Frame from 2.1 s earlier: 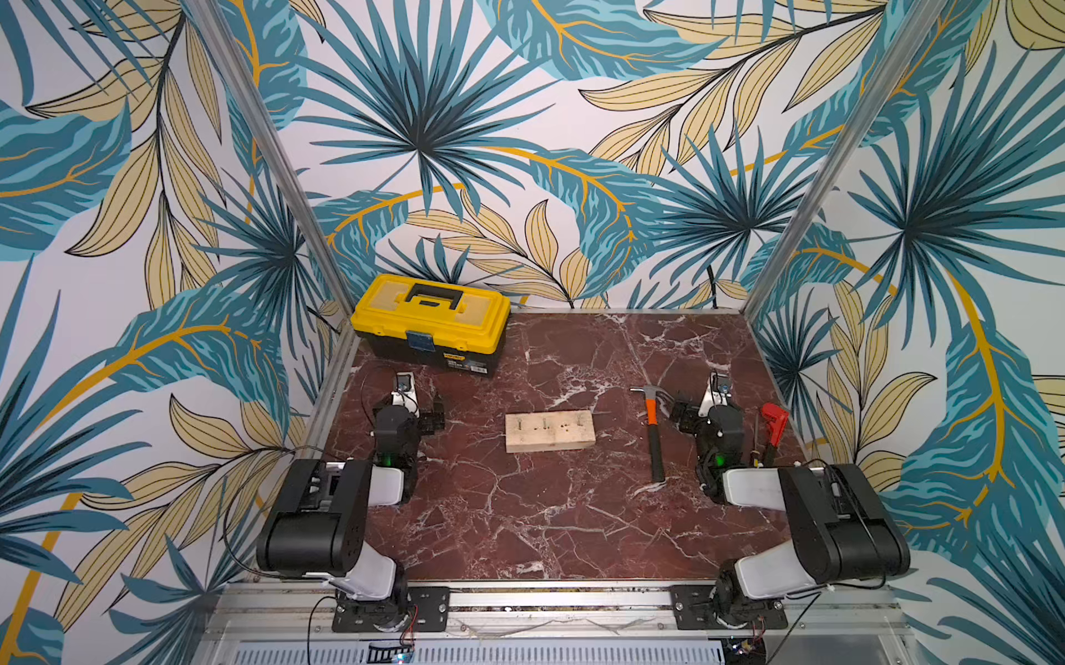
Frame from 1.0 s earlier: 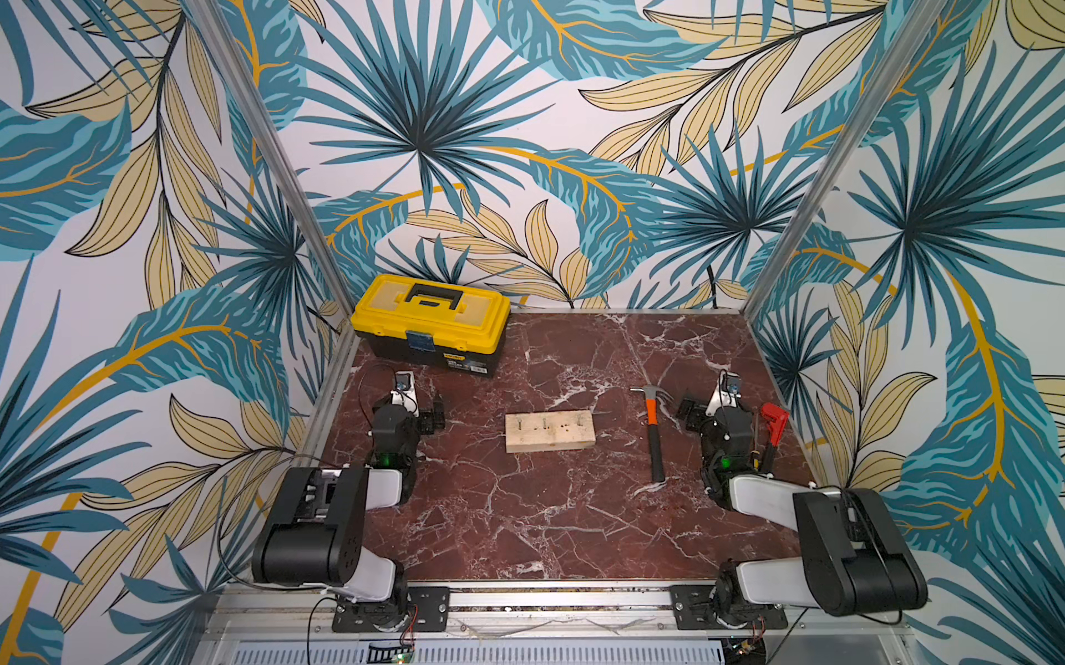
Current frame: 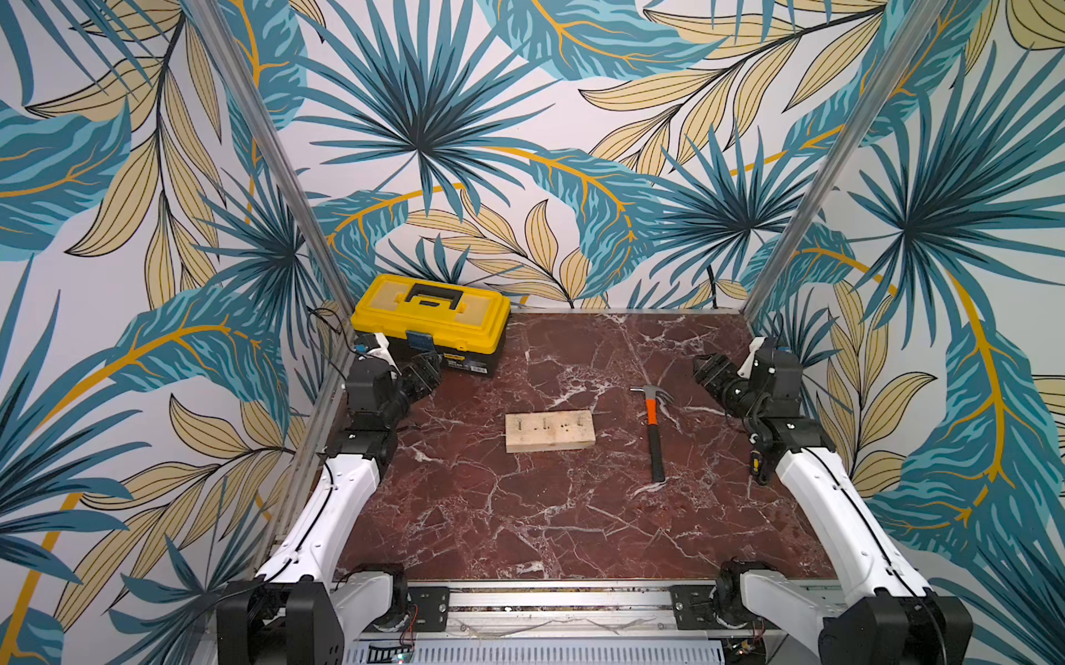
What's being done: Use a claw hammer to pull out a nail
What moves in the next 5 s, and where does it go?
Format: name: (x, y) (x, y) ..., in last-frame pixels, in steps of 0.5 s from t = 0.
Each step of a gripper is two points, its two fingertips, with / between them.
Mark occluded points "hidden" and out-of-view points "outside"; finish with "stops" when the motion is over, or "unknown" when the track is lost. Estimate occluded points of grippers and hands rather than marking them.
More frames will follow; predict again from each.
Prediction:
claw hammer with orange and black handle: (652, 431) (652, 431) (652, 431) (652, 431) (652, 431) (652, 431) (652, 431) (649, 432) (652, 422) (626, 412) (598, 411)
left gripper: (431, 354)/(441, 369) (491, 390)/(496, 406) (523, 403)/(525, 417) (547, 412)/(546, 426) (550, 413)/(548, 426) (553, 414)/(551, 427) (553, 413)/(552, 426) (556, 409)/(554, 422) (562, 403)/(560, 416) (573, 381)/(576, 397) (589, 362)/(591, 379)
right gripper: (702, 356)/(694, 371) (681, 390)/(676, 407) (669, 397)/(659, 402) (660, 402)/(644, 399) (659, 402)/(641, 399) (659, 407)/(641, 404) (657, 411)/(643, 409) (656, 410)/(644, 408) (659, 398)/(647, 397) (629, 385)/(620, 390) (600, 383)/(592, 391)

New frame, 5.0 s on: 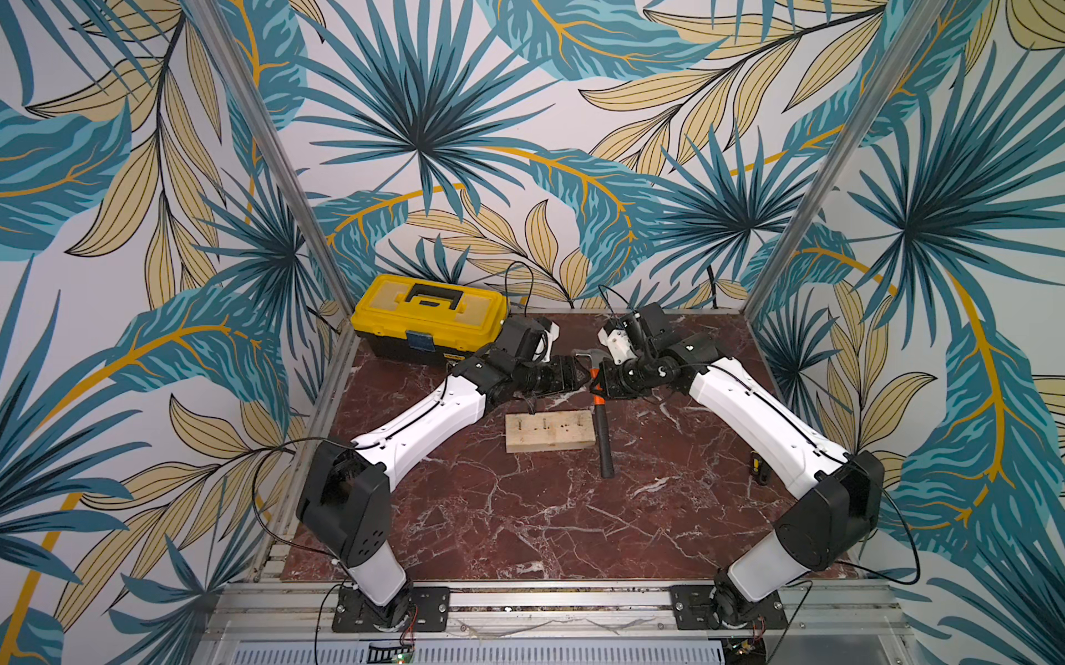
claw hammer with orange and black handle: (599, 411) (589, 416) (589, 414) (579, 406) (568, 389) (572, 373) (570, 363) (566, 357) (573, 356) (591, 371) (591, 397)
left gripper: (589, 362)/(591, 379) (586, 357)/(587, 374) (586, 361)/(587, 371) (573, 353)/(576, 363) (557, 335)/(561, 345) (555, 318)/(558, 328) (549, 308)/(552, 318) (543, 303)/(547, 315) (529, 310)/(536, 324) (508, 330)/(515, 343) (511, 352)/(514, 368)
right gripper: (601, 382)/(592, 391) (589, 386)/(581, 394) (589, 384)/(581, 392) (590, 378)/(583, 392) (593, 374)/(591, 389) (584, 373)/(585, 388) (575, 374)/(579, 391) (573, 375)/(579, 389) (583, 376)/(588, 386) (601, 386)/(606, 396) (601, 408)/(606, 418)

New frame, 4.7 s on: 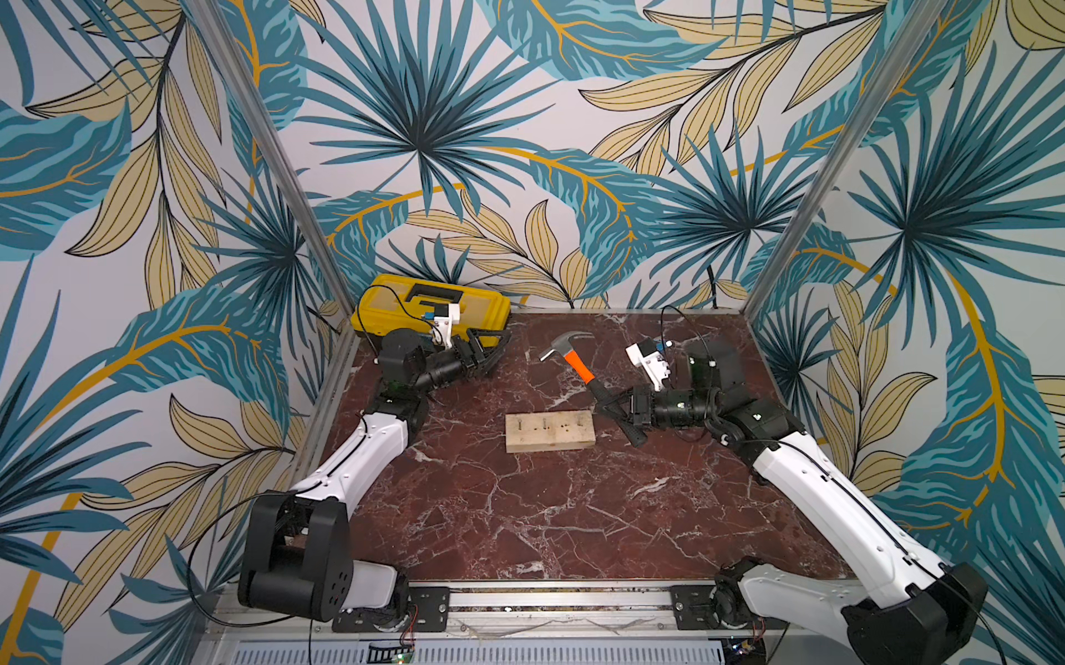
claw hammer with orange and black handle: (596, 386) (587, 404) (575, 412) (571, 413) (569, 404) (567, 380) (570, 359) (577, 347) (575, 339) (575, 339) (576, 350)
left gripper: (501, 336)/(506, 351) (517, 362)/(519, 379) (526, 369)/(526, 386) (526, 371)/(526, 382) (526, 364)/(526, 374) (520, 348)/(522, 358) (518, 335)/(522, 345) (522, 328)/(526, 338) (521, 321)/(525, 331) (521, 321)/(525, 332) (523, 328)/(528, 341)
right gripper: (606, 397)/(611, 407) (597, 416)/(602, 426) (585, 423)/(589, 433) (581, 423)/(584, 435) (594, 401)/(596, 417) (617, 386)/(615, 402) (631, 370)/(625, 385) (625, 350)/(618, 365) stops

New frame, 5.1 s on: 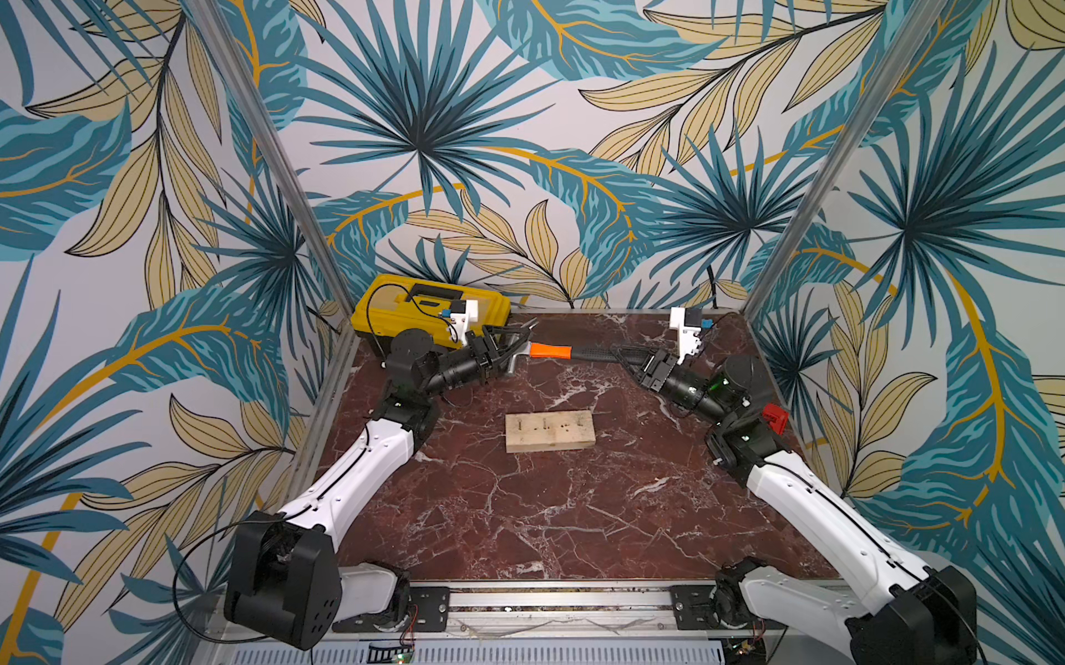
claw hammer with orange and black handle: (576, 352) (574, 356) (574, 352) (576, 351) (574, 352) (594, 371) (631, 400) (631, 414) (627, 423) (622, 427) (615, 429)
left gripper: (522, 331)/(527, 344) (522, 344)/(526, 356) (522, 342)/(524, 354) (522, 342)/(524, 354) (522, 341)/(526, 357) (509, 359)/(512, 376) (523, 387)/(525, 401) (541, 396)/(538, 408) (556, 408)/(547, 419) (556, 421)/(546, 433) (557, 430)/(545, 441)
right gripper: (619, 349)/(616, 359) (621, 349)/(617, 361) (622, 346)/(619, 357) (621, 342)/(617, 354) (621, 342)/(617, 354) (632, 353)/(631, 365) (653, 374)/(657, 384) (646, 385)/(653, 393) (638, 391)/(647, 398) (629, 394)/(639, 400) (621, 394)/(631, 400)

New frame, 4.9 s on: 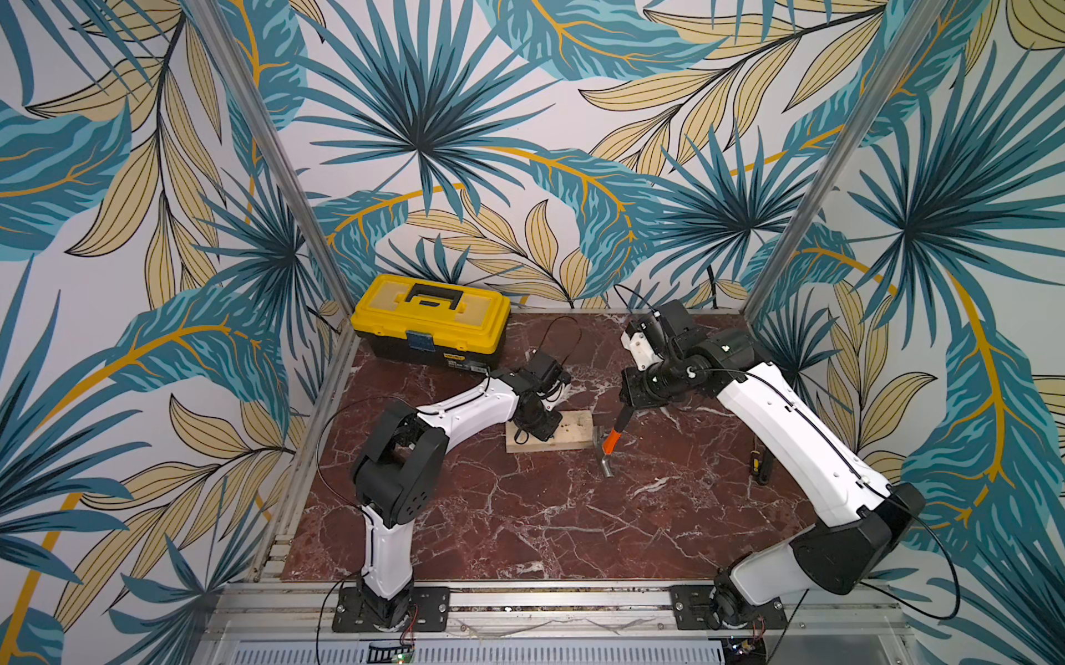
claw hammer with orange and black handle: (616, 429) (612, 427) (606, 424) (600, 422) stops
right gripper: (622, 394)/(632, 401) (617, 392)/(627, 398) (610, 388)/(620, 393) (603, 383)/(613, 388) (599, 381)/(609, 386) (596, 380)/(606, 385) (594, 381)/(604, 386) (592, 387)/(602, 392) (592, 393)/(602, 398) stops

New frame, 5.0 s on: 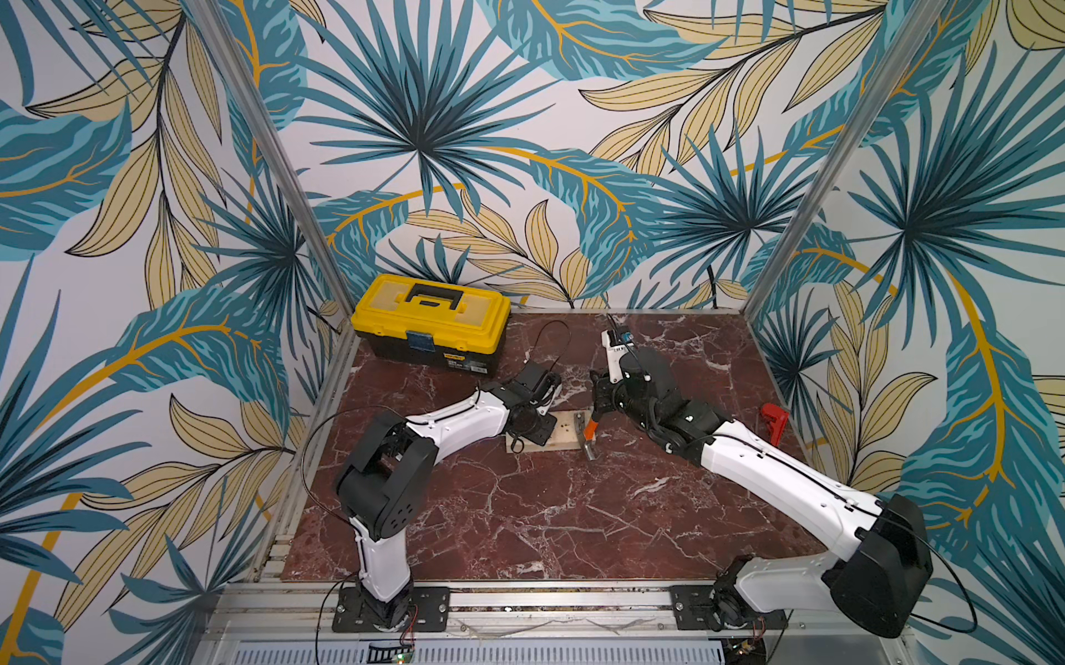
right gripper: (594, 397)/(604, 402) (595, 401)/(605, 406) (596, 403)/(606, 408) (596, 405)/(606, 410) (596, 406)/(606, 411) (597, 408)/(607, 413) (597, 410)/(606, 415) (596, 412)/(606, 417) (596, 414)/(606, 419) (595, 418)/(605, 423) (593, 424)/(603, 429)

